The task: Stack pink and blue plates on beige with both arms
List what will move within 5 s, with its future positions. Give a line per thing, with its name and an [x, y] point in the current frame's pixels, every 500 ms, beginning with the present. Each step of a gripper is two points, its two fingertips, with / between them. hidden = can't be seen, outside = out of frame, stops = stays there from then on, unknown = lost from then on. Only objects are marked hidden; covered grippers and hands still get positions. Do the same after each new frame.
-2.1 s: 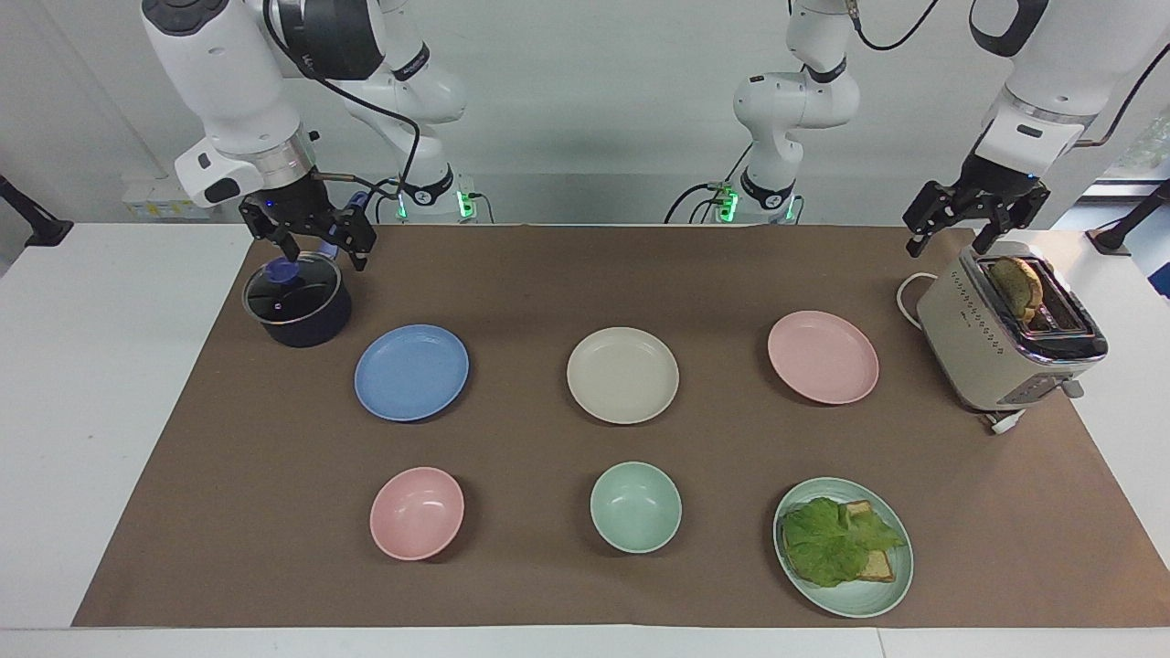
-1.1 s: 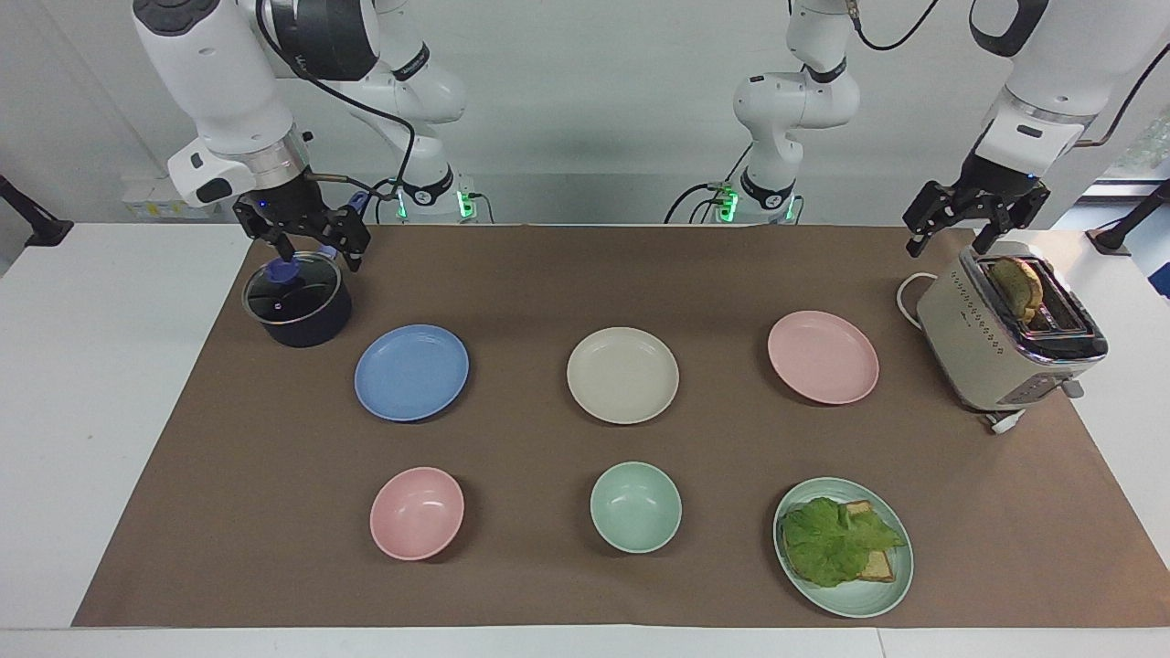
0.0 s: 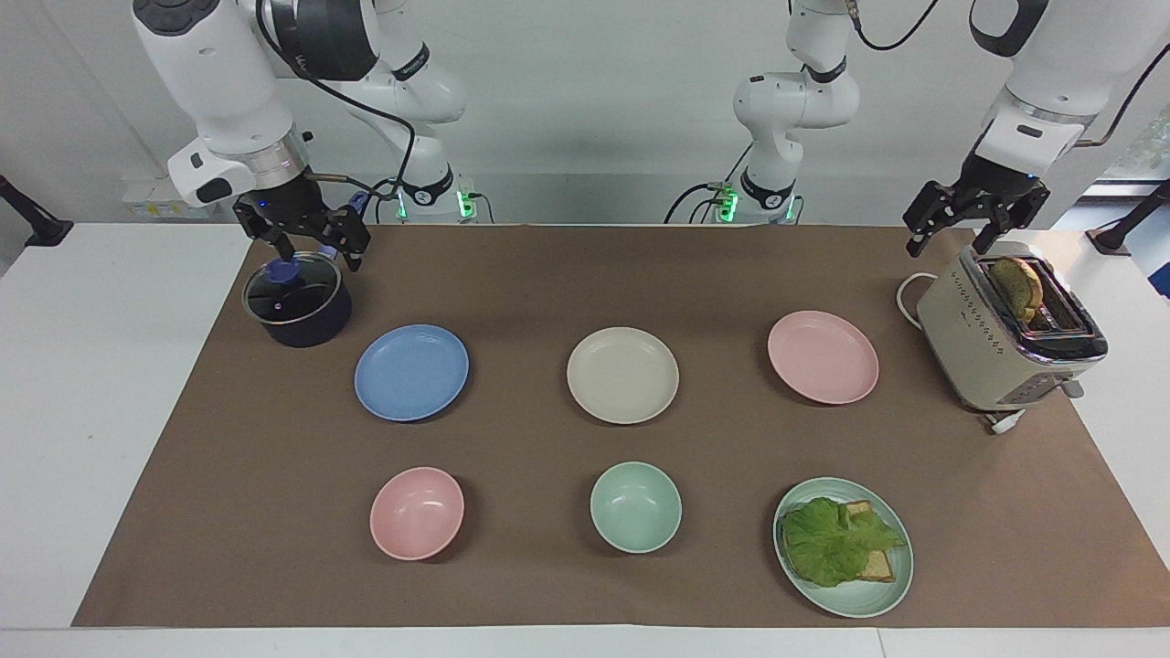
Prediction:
robot's left gripper: [917, 252]/[979, 248] [917, 252]/[979, 248] [917, 252]/[979, 248] [917, 252]/[979, 248] [917, 252]/[979, 248] [917, 252]/[979, 248] [917, 252]/[979, 248] [916, 252]/[978, 248] [900, 297]/[952, 290] [849, 360]/[893, 353] [841, 364]/[883, 357]

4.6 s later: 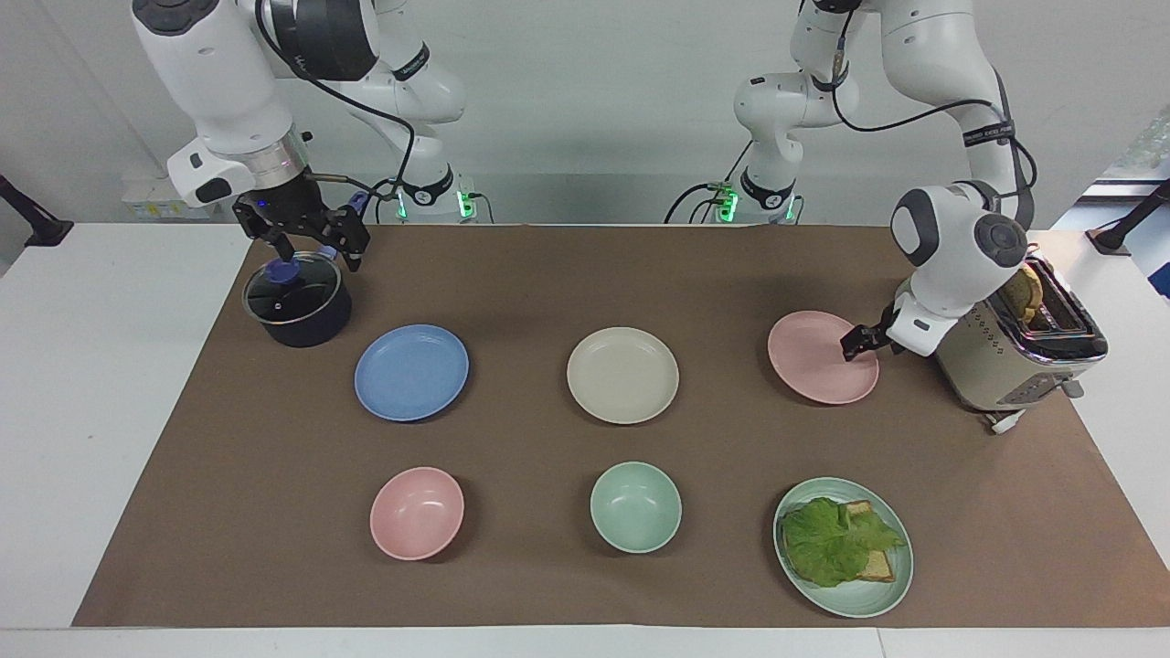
pink plate: [823, 356] [823, 356] [821, 358] [817, 355] [814, 333] [720, 334] [643, 355] [624, 368] stops
robot's left gripper: [845, 367]/[888, 359] [841, 364]/[883, 356] [857, 360]/[868, 358] [866, 336]/[869, 336] [846, 309]/[848, 309] [716, 322]/[719, 321] [671, 349]/[677, 348] [683, 353]/[722, 343] [789, 344]/[837, 332] [893, 307]/[950, 300] [908, 279]/[970, 273]
robot's right gripper: [291, 256]/[353, 266] [291, 256]/[353, 266] [290, 258]/[352, 268] [290, 259]/[352, 268] [290, 259]/[352, 268] [285, 259]/[347, 268] [283, 259]/[344, 268] [266, 266]/[327, 277] [283, 314]/[341, 321] [313, 381]/[364, 384] [331, 393]/[372, 390]

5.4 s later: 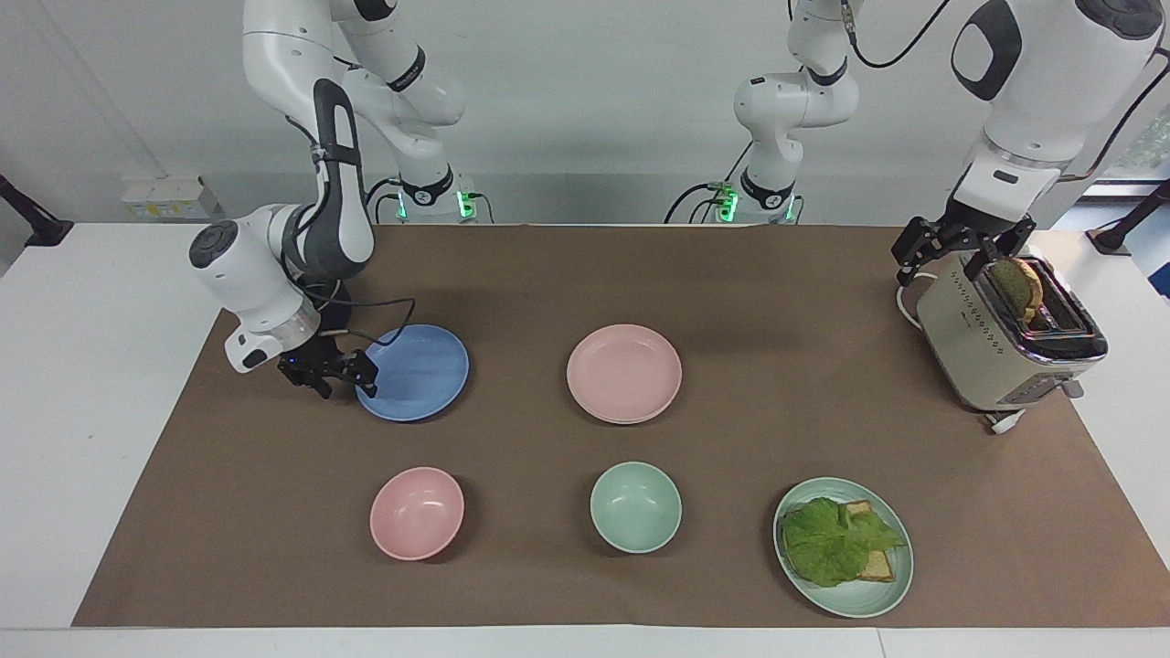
blue plate: [411, 371] [426, 363] [438, 356] [495, 358] [607, 363] [627, 366] stops
robot's right gripper: [348, 384]/[376, 379] [370, 370]/[372, 370] [399, 360]/[401, 360] [521, 363]/[522, 363] [556, 363]/[558, 362] [571, 367]/[573, 366] [563, 369]/[565, 369] [556, 367]/[580, 365] [493, 365]/[536, 364] [354, 329]/[406, 337] [279, 257]/[340, 267]

